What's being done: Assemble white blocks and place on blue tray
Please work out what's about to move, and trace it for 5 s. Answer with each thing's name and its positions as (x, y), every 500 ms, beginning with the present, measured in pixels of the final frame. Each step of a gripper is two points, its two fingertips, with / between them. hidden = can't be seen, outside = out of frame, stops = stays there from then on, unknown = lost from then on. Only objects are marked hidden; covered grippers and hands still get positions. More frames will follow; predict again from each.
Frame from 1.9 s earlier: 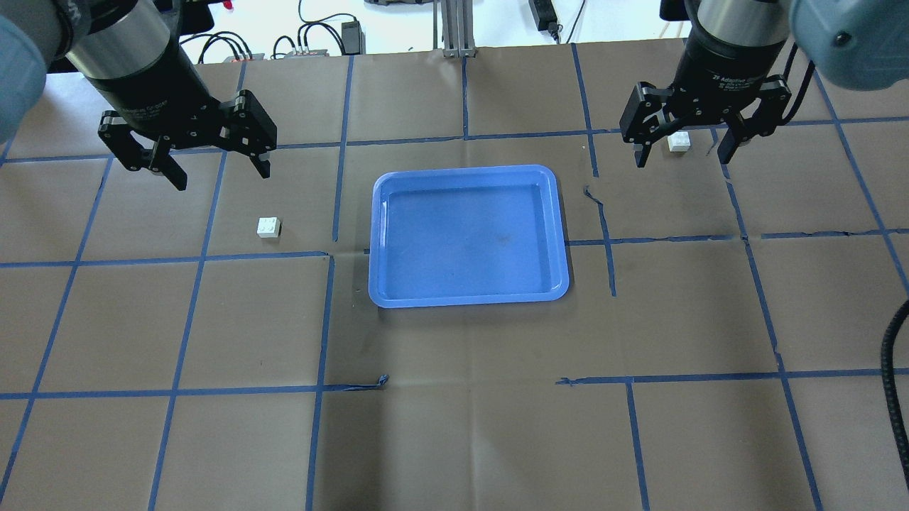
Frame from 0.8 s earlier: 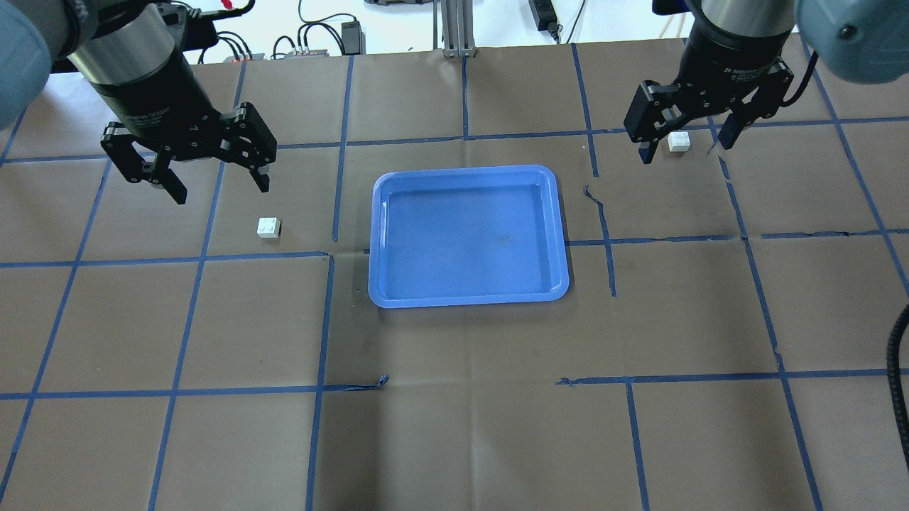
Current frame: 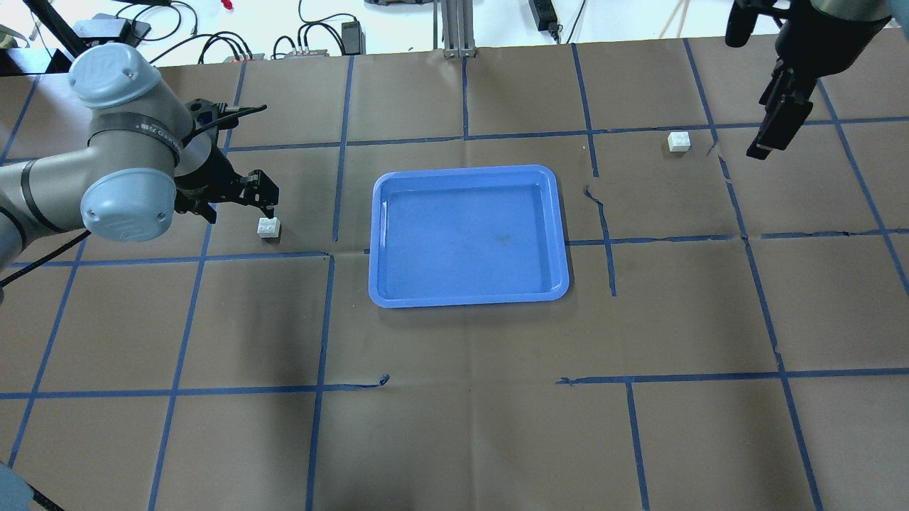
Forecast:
small white block: (268, 227) (268, 227) (268, 227) (268, 227) (268, 224) (267, 197) (338, 193) (380, 211) (419, 230) (450, 247) (450, 249)
robot's left gripper: (219, 218)/(271, 213) (228, 230)/(276, 227) (239, 226)/(284, 224) (250, 224)/(287, 222) (263, 222)/(279, 222) (261, 196)/(277, 201) (334, 183)/(346, 195) (411, 204)/(415, 221) (438, 220)/(439, 237) (452, 236)/(454, 253) (451, 228)/(457, 261)
robot's right gripper: (750, 154)/(764, 106) (778, 127)/(768, 77) (751, 97)/(741, 51) (719, 129)/(705, 88) (695, 149)/(683, 111) (690, 156)/(678, 118) (685, 161)/(674, 128) (685, 158)/(677, 133) (685, 156)/(679, 137) (685, 144)/(681, 130) (686, 127)/(683, 112)

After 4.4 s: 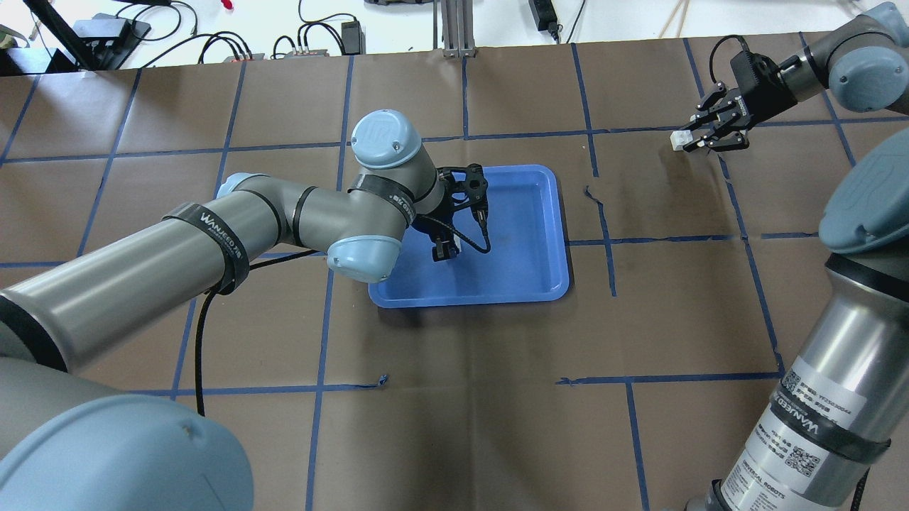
small white block: (680, 139) (676, 136) (672, 134) (615, 159) (537, 193) (493, 216) (479, 231) (472, 240) stops
robot's left gripper: (450, 234)/(453, 250) (452, 236)/(457, 262) (445, 197)/(455, 241) (406, 163)/(421, 215) (341, 150)/(378, 200) (262, 140)/(325, 169) (225, 144)/(299, 154) (221, 154)/(298, 154) (214, 164)/(292, 159) stops
robot's right gripper: (685, 148)/(681, 133) (687, 127)/(684, 112) (674, 143)/(671, 127) (618, 171)/(617, 154) (533, 208)/(532, 190) (485, 229)/(484, 210) (481, 240)/(480, 222) (475, 250)/(474, 232) (469, 252)/(469, 234) stops

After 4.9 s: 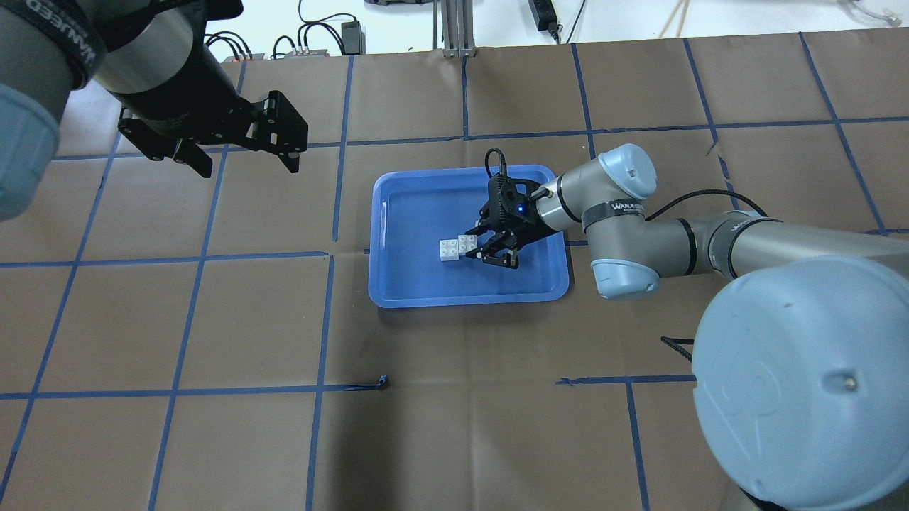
robot's right gripper: (469, 255)/(469, 237) (469, 255)/(469, 238) (469, 256)/(469, 239) (469, 257)/(469, 240) (469, 260)/(469, 243) (469, 260)/(469, 243) (469, 260)/(468, 243) (469, 265)/(469, 238) (473, 257)/(474, 213) (498, 235)/(504, 192) (560, 206)/(583, 164)

